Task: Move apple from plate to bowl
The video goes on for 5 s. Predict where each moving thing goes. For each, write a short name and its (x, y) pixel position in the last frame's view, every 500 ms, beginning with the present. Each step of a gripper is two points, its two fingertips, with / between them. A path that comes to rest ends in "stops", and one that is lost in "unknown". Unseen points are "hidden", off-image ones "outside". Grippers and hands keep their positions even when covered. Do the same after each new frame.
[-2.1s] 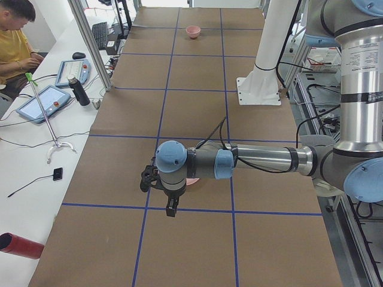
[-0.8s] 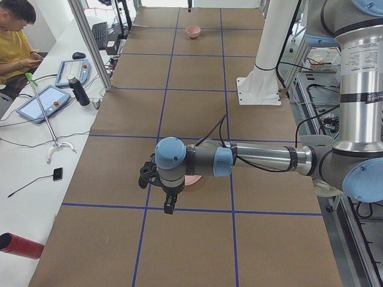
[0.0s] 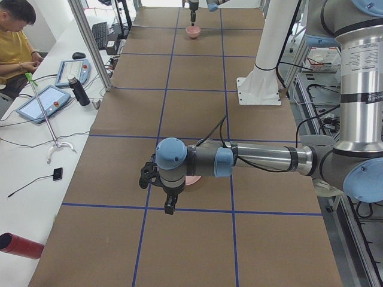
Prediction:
pink bowl: (193, 32) (191, 31) (190, 30) (186, 41) (181, 61) (181, 74) (184, 81) (185, 85) stops
robot's left gripper: (172, 209)/(178, 187) (172, 210)/(178, 188) (173, 211)/(178, 189) (173, 211)/(179, 189) (173, 211)/(179, 189) (173, 211)/(179, 189) (173, 211)/(179, 189) (172, 210)/(179, 188) (164, 202)/(171, 181) (157, 196)/(166, 175) (157, 168)/(164, 150)
robot's right gripper: (194, 27)/(193, 23) (195, 30)/(195, 29) (190, 28)/(190, 28) (178, 27)/(178, 27) (179, 55)/(179, 55) (184, 72)/(184, 72) (187, 78)/(187, 78) (185, 79)/(187, 76) (172, 62)/(176, 57) (164, 37)/(166, 32) (170, 20)/(170, 15)

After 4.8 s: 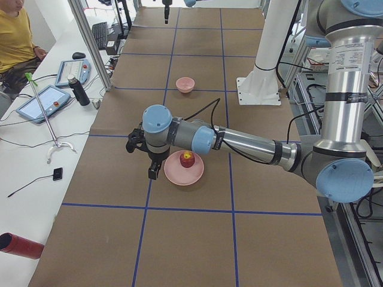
red and yellow apple: (187, 160) (187, 160) (187, 160) (187, 160) (187, 160) (184, 148) (180, 130) (175, 112) (181, 94) (187, 79) (186, 81)
robot's left gripper: (156, 178)/(163, 159) (164, 160)/(170, 144) (179, 161)/(183, 146) (184, 165)/(188, 151) (184, 169)/(188, 155) (183, 170)/(187, 157) (183, 155)/(187, 144) (173, 115)/(175, 105) (181, 89)/(181, 81) (186, 86)/(186, 79) (186, 88)/(186, 80)
robot's right gripper: (167, 25)/(167, 20) (179, 12)/(178, 7) (185, 9)/(184, 4) stops

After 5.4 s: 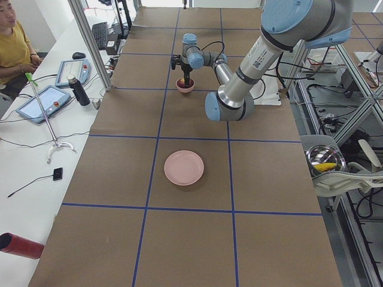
robot's left gripper: (186, 88)/(185, 79) (186, 85)/(186, 76) (177, 96)/(179, 86) (158, 121)/(163, 109) (156, 172)/(163, 155) (172, 206)/(177, 185) (169, 206)/(176, 185) stops

